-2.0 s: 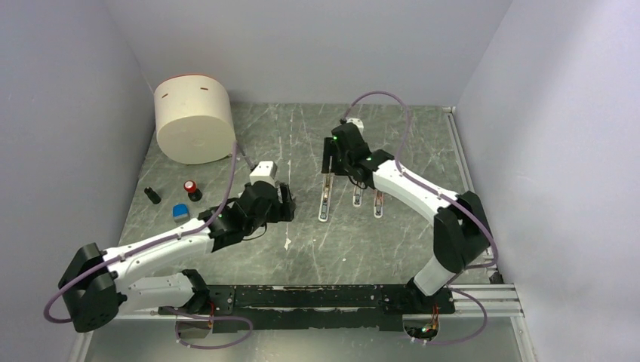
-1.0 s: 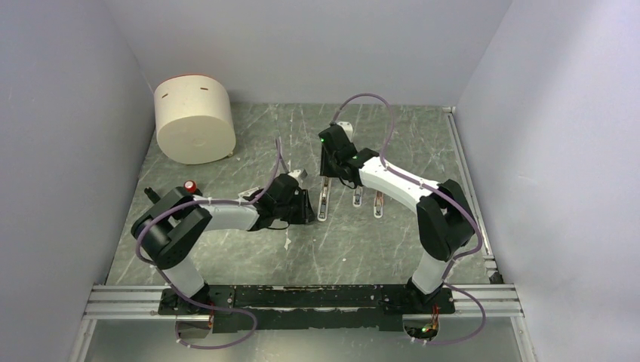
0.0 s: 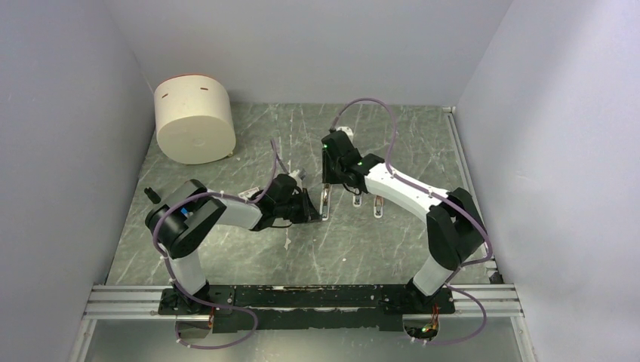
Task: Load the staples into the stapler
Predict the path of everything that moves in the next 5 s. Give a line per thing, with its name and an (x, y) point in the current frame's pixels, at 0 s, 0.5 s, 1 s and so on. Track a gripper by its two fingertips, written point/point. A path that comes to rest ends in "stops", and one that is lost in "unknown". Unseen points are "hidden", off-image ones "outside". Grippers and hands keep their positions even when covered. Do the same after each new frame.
large white stapler: (325, 196) (325, 199) (325, 203) hidden hidden (321, 203) hidden hidden hidden (312, 179) (312, 179)
robot's left gripper: (319, 218)/(320, 218) (319, 218)/(320, 218) (318, 217)/(320, 217) (302, 207)/(305, 206) (296, 207)/(299, 207) (293, 207)/(295, 207) (290, 206)/(293, 205) (288, 203)/(292, 203) (284, 200)/(299, 197) (291, 205)/(307, 203) (309, 202)/(318, 202)
robot's right gripper: (324, 177)/(333, 176) (322, 191)/(331, 190) (323, 207)/(332, 207) (320, 212)/(328, 211) (316, 207)/(327, 206) (310, 212)/(328, 209) (313, 212)/(322, 211) (304, 190)/(319, 189) (339, 163)/(357, 165) (354, 171)/(368, 173) (358, 176)/(365, 176)

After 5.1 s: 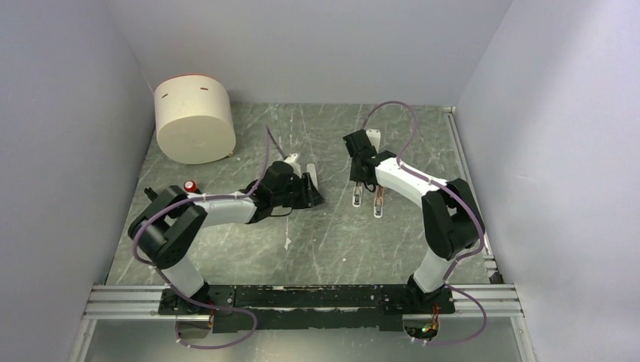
small white stapler: (358, 190) (347, 196) (343, 199) (342, 199) (342, 199) (342, 199) (342, 201) (342, 204) (342, 205) hidden (342, 205)
robot's left gripper: (316, 201)/(325, 201) (333, 204)/(336, 204) (339, 208)/(341, 208) (336, 203)/(338, 203) (335, 208)/(337, 208) (337, 210)/(339, 209) (337, 209)/(338, 209) (338, 209)/(338, 209) (336, 210)/(338, 210) (330, 213)/(332, 213) (327, 212)/(330, 212)
robot's right gripper: (357, 176)/(364, 177) (344, 182)/(350, 183) (340, 184)/(346, 184) (340, 184)/(347, 184) (340, 184)/(346, 184) (340, 184)/(346, 184) (339, 189)/(345, 189) (340, 201)/(347, 201) (340, 210)/(346, 210) (340, 209)/(347, 209) (340, 200)/(356, 201)

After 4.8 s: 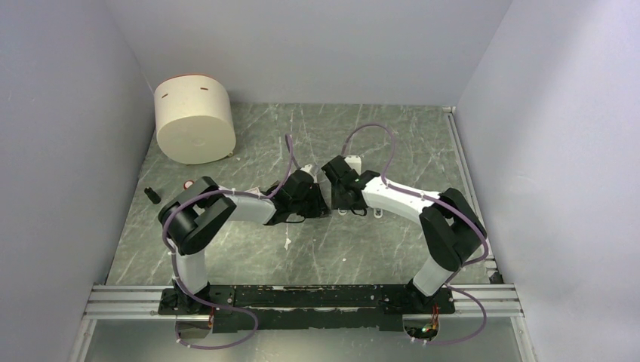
small pink stapler: (379, 200) (379, 200) (379, 200) (379, 200) (376, 198) (373, 188) (371, 185) stops
robot's left gripper: (328, 212)/(330, 212) (326, 210)/(333, 209) (323, 208)/(337, 208) (322, 207)/(339, 207) (335, 192)/(351, 193) (350, 186)/(360, 187) (353, 192)/(361, 193) (358, 196)/(361, 196) stops
robot's right gripper: (338, 205)/(351, 205) (360, 180)/(383, 183) (377, 181)/(395, 183) (379, 185)/(387, 187) (377, 184)/(383, 185) (373, 176)/(379, 178) (371, 172)/(377, 174) (371, 170)/(377, 172) (370, 170)/(376, 171) (370, 171)/(375, 172) (366, 177)/(372, 178)

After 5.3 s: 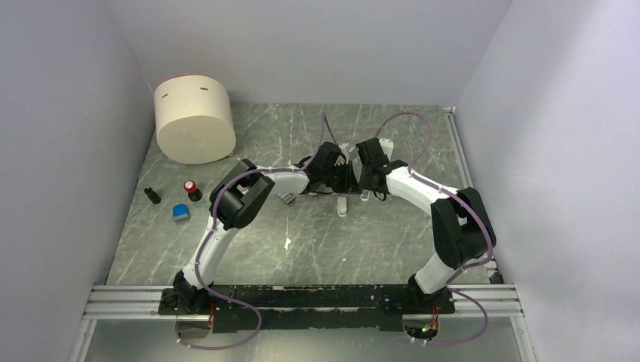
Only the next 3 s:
robot's left gripper: (362, 195)/(362, 195) (362, 195)/(362, 195) (362, 194)/(362, 194) (361, 194)/(361, 194) (356, 193)/(358, 193) (322, 160)/(341, 163) (227, 152)/(258, 154)
robot's right gripper: (365, 185)/(371, 186) (364, 190)/(370, 192) (363, 193)/(369, 194) (363, 193)/(370, 194) (361, 182)/(379, 186) (369, 168)/(398, 176) (408, 156)/(438, 170)

